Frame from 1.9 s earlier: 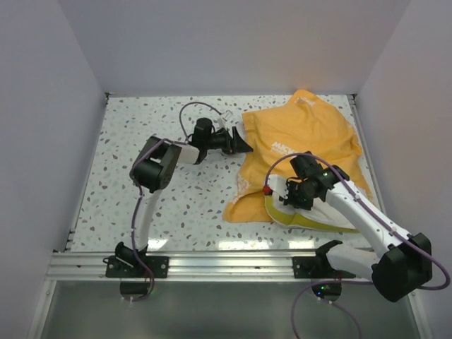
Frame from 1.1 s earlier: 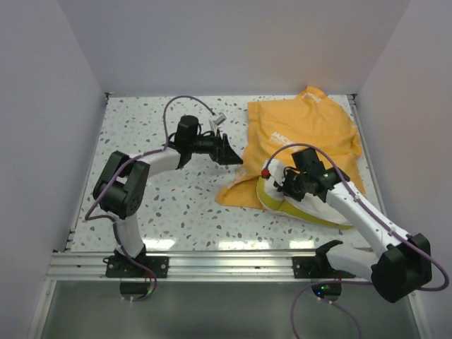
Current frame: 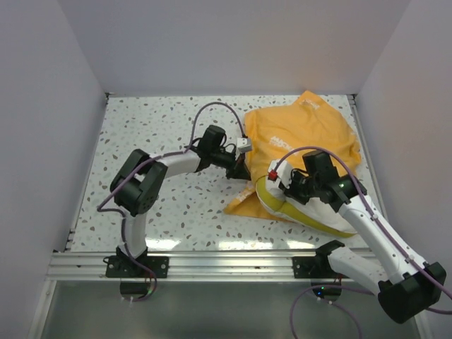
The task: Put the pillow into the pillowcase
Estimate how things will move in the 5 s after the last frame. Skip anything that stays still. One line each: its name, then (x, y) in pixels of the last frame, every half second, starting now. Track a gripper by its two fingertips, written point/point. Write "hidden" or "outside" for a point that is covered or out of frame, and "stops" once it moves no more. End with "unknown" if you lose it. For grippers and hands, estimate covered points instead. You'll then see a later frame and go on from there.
white pillow with yellow-green band: (311, 194) (310, 192) (310, 190) (281, 175) (248, 169) (282, 163) (293, 160) (294, 160) (294, 159) (294, 154) (294, 153)
orange pillowcase: (302, 154) (302, 155) (302, 155) (264, 151) (224, 147) (246, 151) (254, 151) (254, 151) (254, 150) (249, 144) (248, 145)
robot's left gripper: (252, 179)/(252, 179) (233, 178)/(240, 197) (251, 162)/(255, 169) (243, 190)/(243, 190) (215, 186)/(215, 194) (156, 145)/(169, 159) (167, 133)/(179, 136) (187, 119)/(197, 116) (189, 114)/(189, 114) (183, 75)/(189, 78) (161, 147)/(171, 145)
robot's right gripper: (286, 193)/(286, 193) (284, 188)/(284, 188) (285, 187)/(286, 187) (276, 183)/(276, 183) (264, 178)/(264, 178) (304, 173)/(305, 172) (313, 172)/(313, 172) (313, 172)/(313, 172) (314, 171)/(314, 171) (314, 165)/(314, 164) (313, 164)/(313, 164)

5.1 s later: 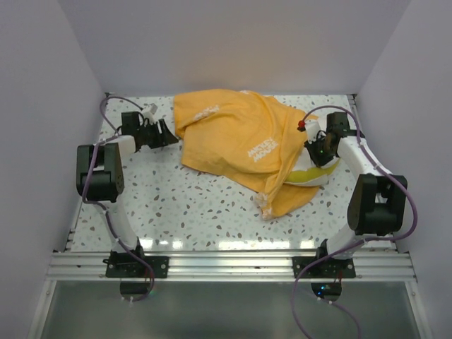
white pillow with yellow-green band: (294, 153) (294, 153) (290, 155) (270, 171) (240, 206) (220, 193) (202, 171) (202, 171) (203, 171) (203, 171) (208, 163)
orange pillowcase: (248, 145) (246, 145) (235, 141) (230, 146) (228, 167) (237, 167) (260, 166) (262, 166) (262, 166) (263, 165) (261, 160)
robot's left gripper: (168, 143)/(178, 141) (180, 132)/(180, 132) (149, 99)/(158, 103) (181, 110)/(193, 120) (179, 163)/(191, 165) (218, 127)/(225, 128) (177, 123)/(190, 129) (180, 163)/(193, 171) (187, 161)/(198, 167) (195, 183)/(198, 209) (206, 190)/(206, 191)
robot's right gripper: (313, 164)/(313, 164) (313, 164)/(313, 164) (312, 164)/(312, 164) (253, 188)/(253, 187) (270, 151)/(278, 146) (257, 202)/(260, 199) (261, 158)/(271, 150) (268, 157)/(269, 156) (231, 166)/(233, 164) (277, 192)/(288, 176) (285, 188)/(298, 174)

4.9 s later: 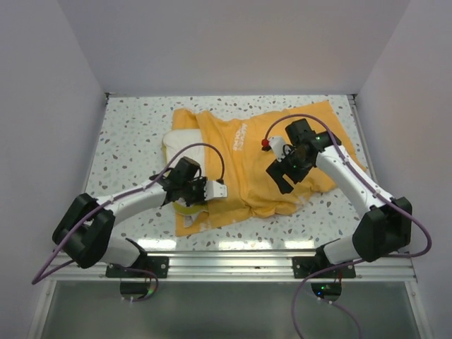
white pillow with yellow-green band: (204, 169) (217, 148) (225, 138) (224, 143) (222, 140) (213, 107) (218, 148) (222, 160) (216, 165) stops
orange pillowcase: (263, 165) (260, 144) (263, 130) (261, 138) (264, 134) (263, 137) (252, 148) (258, 154) (253, 160) stops
robot's left gripper: (204, 197)/(204, 197) (223, 134)/(223, 134) (227, 120)/(227, 120) (228, 132)/(228, 132) (230, 122)/(230, 122) (210, 92)/(210, 92) (226, 158)/(226, 158) (229, 164)/(229, 164) (188, 164)/(195, 173) (169, 150)/(181, 151) (182, 151)/(188, 149)
robot's right gripper: (282, 192)/(295, 177) (297, 153)/(314, 144) (285, 146)/(302, 144) (275, 123)/(281, 126) (209, 122)/(209, 122) (206, 104)/(206, 104) (207, 163)/(207, 163) (254, 184)/(261, 180) (232, 128)/(247, 117) (202, 138)/(214, 128) (201, 132)/(202, 132)

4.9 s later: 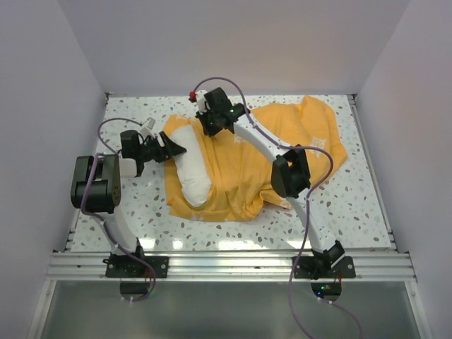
white pillow with yellow-green band: (215, 165) (223, 171) (222, 178) (215, 187) (205, 187) (205, 185) (220, 185) (231, 185) (233, 182) (228, 171) (235, 172)
orange pillowcase: (253, 160) (247, 163) (260, 175) (263, 192) (261, 197) (259, 196) (258, 193) (265, 190) (266, 188) (266, 176) (273, 176)
robot's left gripper: (177, 153)/(186, 150) (205, 143)/(205, 143) (208, 149)/(208, 148) (210, 157)/(210, 157) (219, 161)/(219, 161) (212, 153)/(212, 153) (212, 153)/(212, 153) (184, 157)/(188, 154) (174, 168)/(181, 166) (164, 162)/(175, 160) (159, 150)/(173, 148)
robot's right gripper: (205, 133)/(205, 133) (184, 138)/(184, 137) (161, 144)/(161, 144) (175, 138)/(175, 138) (156, 158)/(156, 158) (142, 156)/(142, 156) (185, 120)/(185, 119) (211, 144)/(225, 132) (247, 175)/(257, 164) (197, 141)/(214, 124) (202, 159)/(213, 149)

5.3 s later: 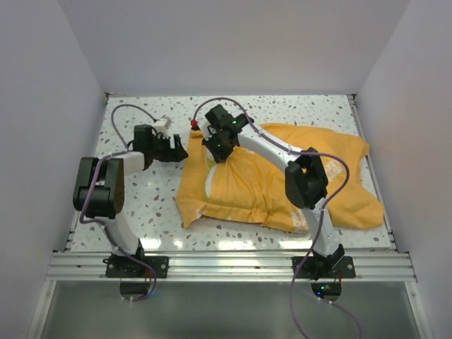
white pillow with yellow-green band: (243, 174) (249, 178) (249, 182) (250, 181) (255, 177) (255, 173) (252, 171) (245, 174) (238, 177) (234, 178) (235, 182)
robot's left gripper: (173, 154)/(188, 155) (202, 152)/(203, 152) (164, 146)/(164, 146) (159, 158)/(164, 160) (196, 153)/(206, 158) (220, 166)/(231, 166) (222, 158)/(222, 158) (174, 141)/(174, 141) (187, 132)/(187, 132) (208, 167)/(208, 167) (183, 151)/(190, 154)
robot's right gripper: (218, 161)/(218, 160) (224, 161)/(225, 161) (232, 174)/(232, 173) (230, 172)/(230, 171) (229, 157)/(230, 157) (228, 157)/(229, 156) (232, 154)/(233, 153) (235, 161)/(236, 161) (209, 174)/(210, 174) (212, 158)/(219, 152) (233, 180)/(243, 170)

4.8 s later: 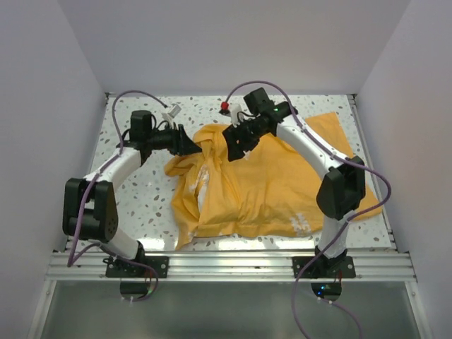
white pillow with yellow-green band: (235, 182) (236, 183) (236, 167) (235, 167) (235, 167) (237, 165) (238, 162) (238, 159) (235, 159) (232, 159) (231, 160)
orange pillowcase: (270, 179) (272, 179) (273, 167) (274, 167) (274, 167) (271, 165) (270, 162) (268, 158) (267, 158) stops
robot's left gripper: (196, 148)/(201, 150) (187, 175)/(196, 182) (189, 180)/(196, 184) (191, 167)/(199, 170) (191, 175)/(191, 175) (204, 178)/(204, 178) (204, 165)/(204, 165) (204, 178)/(204, 178) (207, 163)/(207, 163) (196, 166)/(196, 166) (198, 165)/(198, 165)
robot's right gripper: (229, 161)/(238, 152) (230, 198)/(240, 192) (230, 168)/(239, 164) (215, 173)/(224, 167) (219, 181)/(221, 180) (215, 177)/(215, 177) (216, 170)/(216, 170) (217, 159)/(218, 159) (214, 157)/(224, 157) (196, 169)/(206, 169) (210, 162)/(211, 162)

